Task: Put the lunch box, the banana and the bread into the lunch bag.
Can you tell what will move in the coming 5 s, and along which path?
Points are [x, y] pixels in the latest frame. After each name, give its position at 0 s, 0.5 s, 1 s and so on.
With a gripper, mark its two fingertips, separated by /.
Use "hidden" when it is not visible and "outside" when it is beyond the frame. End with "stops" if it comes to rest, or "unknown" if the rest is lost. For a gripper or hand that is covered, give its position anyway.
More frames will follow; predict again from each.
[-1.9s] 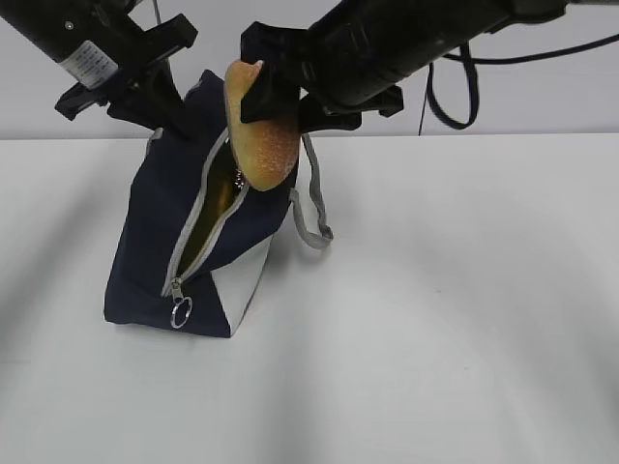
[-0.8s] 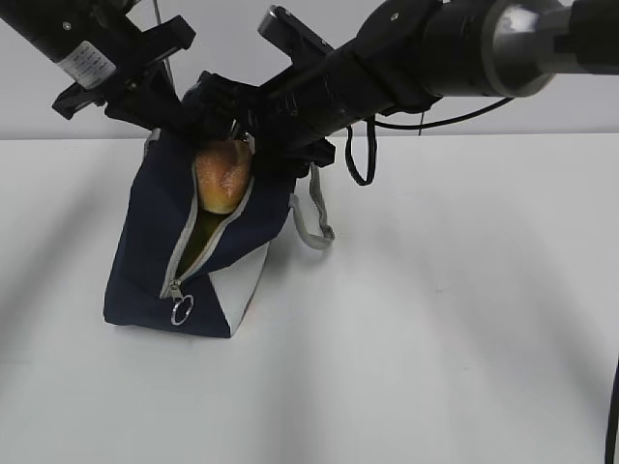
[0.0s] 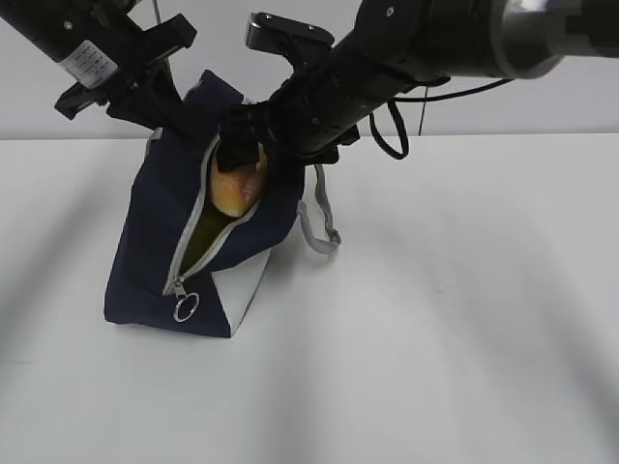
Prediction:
navy and white lunch bag: [202, 216] [202, 216] [202, 216] [202, 216] [202, 215] [201, 215] [226, 201] [290, 168] [284, 174] [280, 176] [282, 184]
yellow banana: [207, 225] [207, 225] [207, 225] [207, 225] [206, 225] [206, 225] [229, 214] [290, 187] [285, 190] [280, 192] [280, 197]
robot's left gripper: [194, 135]/[194, 135] [194, 135]/[194, 135] [194, 136]/[194, 136] [194, 136]/[194, 136] [194, 136]/[194, 136] [194, 136]/[194, 136] [212, 123]/[212, 123] [253, 94]/[253, 94] [244, 100]/[244, 100] [236, 104]/[236, 104] [227, 110]/[231, 108]
robot's right gripper: [227, 163]/[279, 161] [253, 150]/[301, 142] [255, 169]/[302, 162] [284, 177]/[331, 171] [283, 172]/[309, 176] [268, 177]/[283, 182] [300, 123]/[301, 123] [349, 78]/[349, 79] [336, 100]/[336, 100] [334, 97]/[334, 97] [328, 101]/[343, 104]

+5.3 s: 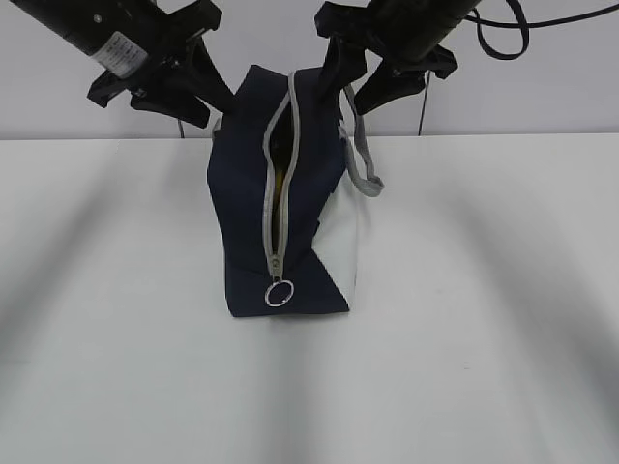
robot's left gripper: [212, 120]/[235, 107] [177, 100]/[209, 86] [121, 43]/[156, 26] [60, 117]/[98, 101] [58, 116]/[98, 103] [70, 128]/[105, 119] [83, 140]/[117, 130] [88, 143]/[122, 134] [87, 146]/[121, 138] [93, 153]/[127, 145] [92, 152]/[126, 145]
robot's right gripper: [320, 100]/[355, 107] [349, 72]/[387, 74] [322, 66]/[369, 51] [380, 143]/[426, 120] [399, 228]/[443, 203] [402, 246]/[446, 221] [386, 329]/[422, 296] [337, 373]/[364, 337] [289, 331]/[315, 293] [278, 338]/[304, 300] [266, 331]/[291, 294]

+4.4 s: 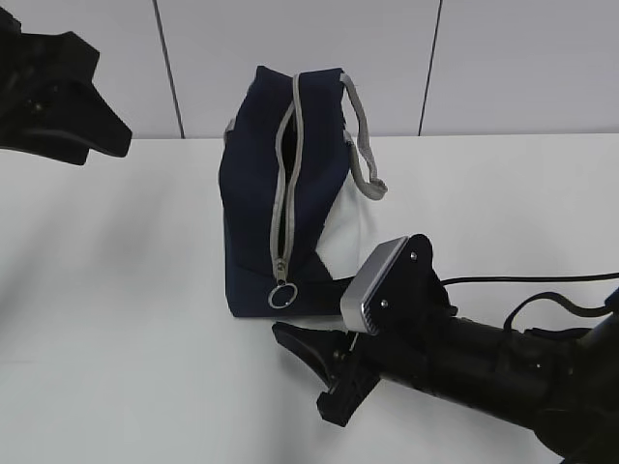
robot's right gripper: [279, 335]/[304, 297] [269, 336]/[294, 299] [262, 322]/[287, 287] [263, 326]/[289, 290] [271, 345]/[296, 308] [263, 327]/[288, 291] [259, 310]/[285, 277] [265, 303]/[285, 279] [271, 297]/[281, 285] [278, 299]/[280, 296] [282, 290]/[283, 290]

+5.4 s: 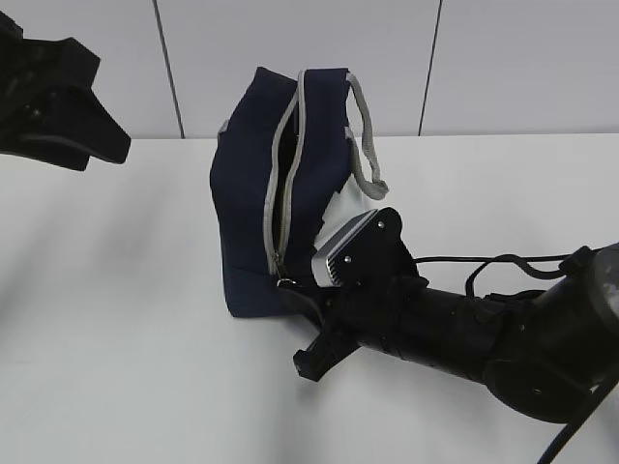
robot's right gripper: [283, 294]/[285, 291] [284, 294]/[288, 289] [282, 297]/[287, 292] [283, 300]/[288, 294] [283, 301]/[283, 301] [280, 292]/[280, 292] [287, 297]/[287, 297] [287, 298]/[287, 298] [279, 269]/[279, 269] [260, 267]/[260, 267] [253, 226]/[253, 226]

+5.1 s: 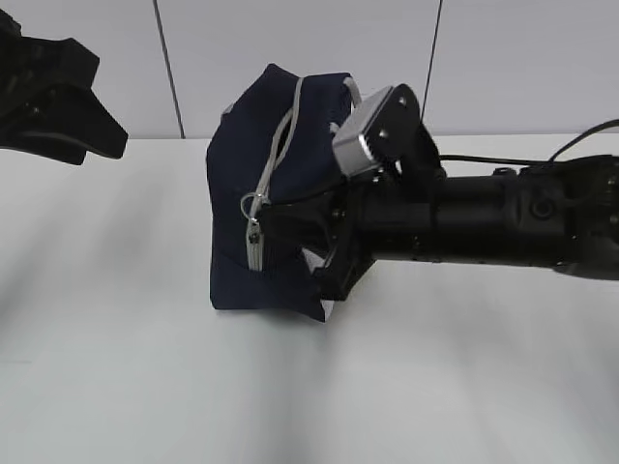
robot's left gripper: [89, 152]/[122, 146] [90, 146]/[122, 140] [109, 152]/[139, 148] [131, 130]/[159, 126] [152, 122]/[178, 119] [206, 132]/[229, 134] [231, 151]/[242, 152] [239, 152]/[240, 152] [243, 156]/[243, 157] stops
robot's right gripper: [264, 217]/[264, 217] [264, 154]/[264, 154] [251, 121]/[251, 121] [274, 86]/[274, 86] [279, 59]/[279, 59] [278, 83]/[278, 83] [277, 85]/[277, 85] [281, 71]/[281, 71] [307, 50]/[307, 50] [308, 44]/[308, 44] [307, 45]/[308, 45]

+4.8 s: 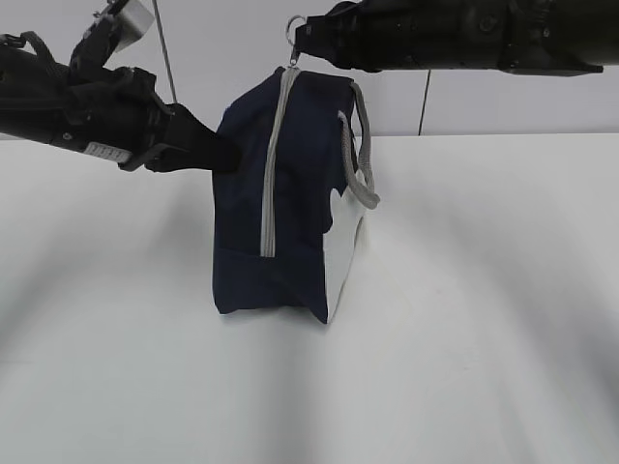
navy and white lunch bag: [286, 195] [286, 196] [286, 199] [286, 201] [283, 203] stops
robot's left gripper: [243, 161]/[243, 161] [242, 163]/[242, 163] [241, 168]/[242, 168] [242, 175]/[242, 175] [239, 180]/[239, 180] [233, 176]/[234, 177] [209, 114]/[229, 108] [199, 25]/[225, 13] [253, 71]/[277, 59] [267, 78]/[281, 71] [282, 79]/[283, 79]
robot's right gripper: [305, 39]/[305, 39] [318, 49]/[318, 49] [322, 56]/[322, 56] [330, 58]/[330, 58] [318, 74]/[318, 74] [313, 74]/[313, 74] [319, 62]/[319, 62] [322, 73]/[322, 73] stops

